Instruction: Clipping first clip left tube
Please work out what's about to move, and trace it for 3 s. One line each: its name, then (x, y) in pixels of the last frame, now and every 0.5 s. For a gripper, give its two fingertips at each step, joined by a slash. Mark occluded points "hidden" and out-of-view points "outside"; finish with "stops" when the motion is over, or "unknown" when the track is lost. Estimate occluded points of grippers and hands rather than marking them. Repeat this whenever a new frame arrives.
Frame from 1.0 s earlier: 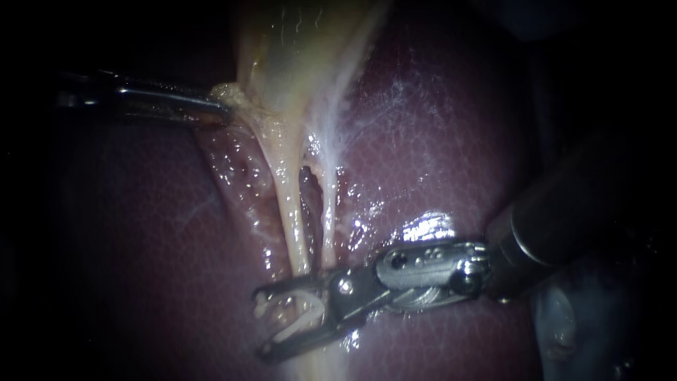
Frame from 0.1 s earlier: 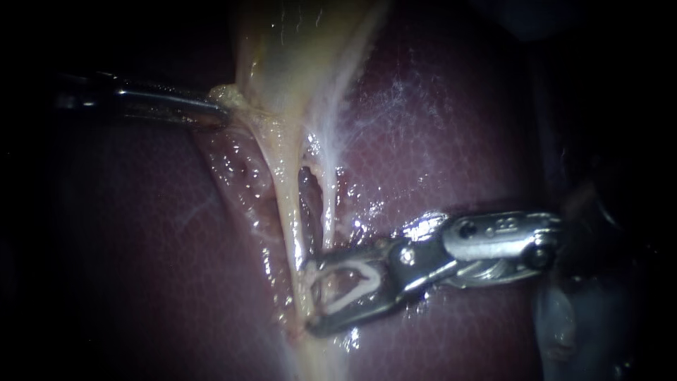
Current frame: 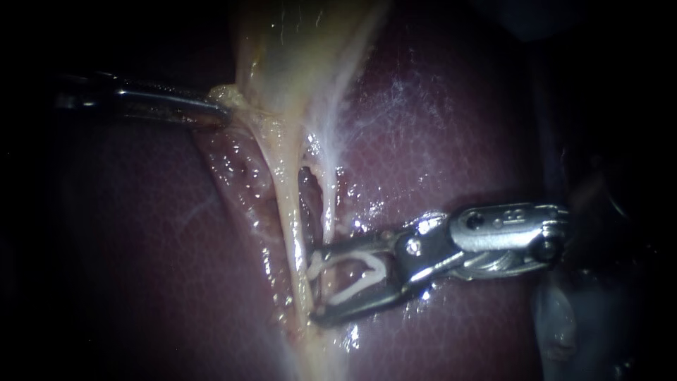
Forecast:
white surgical clip: (350, 278) (352, 259) (336, 256) (308, 273) (295, 295) (291, 296) (286, 290)
right gripper: (309, 252)/(315, 319) (314, 240)/(320, 302) (305, 237)/(305, 290) (272, 265)/(277, 311) (256, 281)/(266, 331) (252, 291)/(259, 326) (245, 290)/(248, 312)

